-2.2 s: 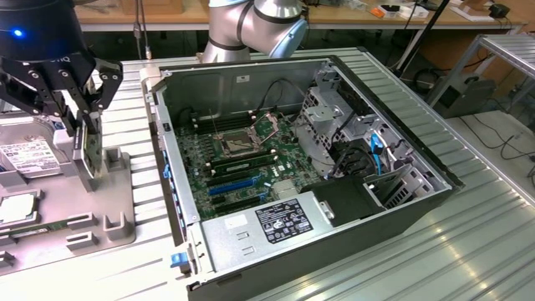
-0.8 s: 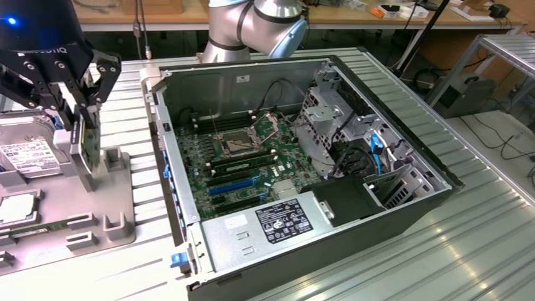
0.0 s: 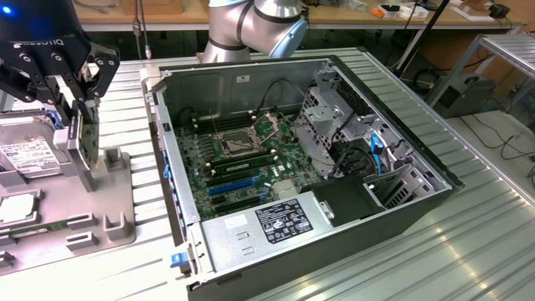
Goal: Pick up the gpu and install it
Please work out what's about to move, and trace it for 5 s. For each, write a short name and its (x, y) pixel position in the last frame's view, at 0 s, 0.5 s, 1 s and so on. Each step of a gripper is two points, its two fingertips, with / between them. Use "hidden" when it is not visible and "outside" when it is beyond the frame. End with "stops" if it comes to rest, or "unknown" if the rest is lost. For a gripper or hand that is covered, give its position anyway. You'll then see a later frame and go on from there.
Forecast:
graphics card: (84, 132) (83, 129) (81, 126) (80, 122) (79, 118) (77, 115) (76, 113) (76, 112) (76, 112) (79, 112) (82, 111)
gripper: (87, 119)/(72, 121) (86, 116)/(70, 117) (84, 112)/(69, 114) (83, 108)/(67, 110) (81, 104)/(65, 105) (79, 100)/(63, 102) (78, 97)/(62, 98) (78, 97)/(61, 98) (78, 97)/(61, 98) (79, 97)/(62, 98) (84, 96)/(68, 98)

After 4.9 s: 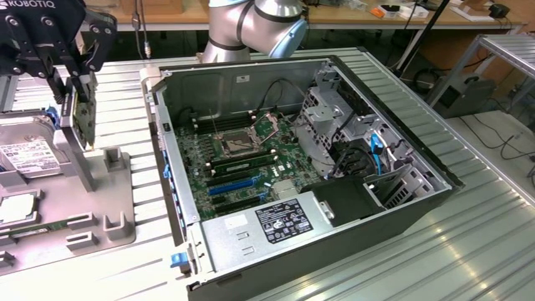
graphics card: (81, 111) (87, 111) (101, 109) (114, 107) (126, 106) (138, 104) (147, 103) (156, 102) (160, 101) (169, 100) (180, 99)
gripper: (83, 96)/(67, 98) (89, 96)/(73, 97) (100, 95)/(85, 96) (117, 93)/(102, 94) (130, 91)/(115, 93) (141, 90)/(126, 91) (151, 89)/(137, 90) (157, 89)/(143, 90) (159, 88)/(146, 89) (170, 87)/(156, 88) (182, 86)/(169, 87)

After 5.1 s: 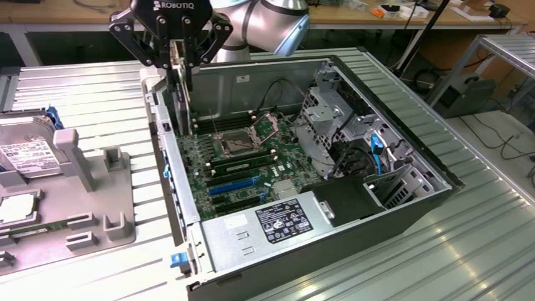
graphics card: (182, 99) (190, 98) (198, 97) (205, 96) (213, 95) (220, 95) (229, 94) (239, 93) (246, 92) (253, 90) (261, 90)
gripper: (184, 86)/(171, 87) (192, 85)/(179, 86) (201, 84)/(189, 85) (208, 83)/(195, 84) (217, 82)/(205, 83) (224, 81)/(212, 82) (231, 81)/(220, 81) (241, 80)/(230, 80) (248, 79)/(237, 80) (256, 78)/(245, 79) (264, 77)/(254, 78)

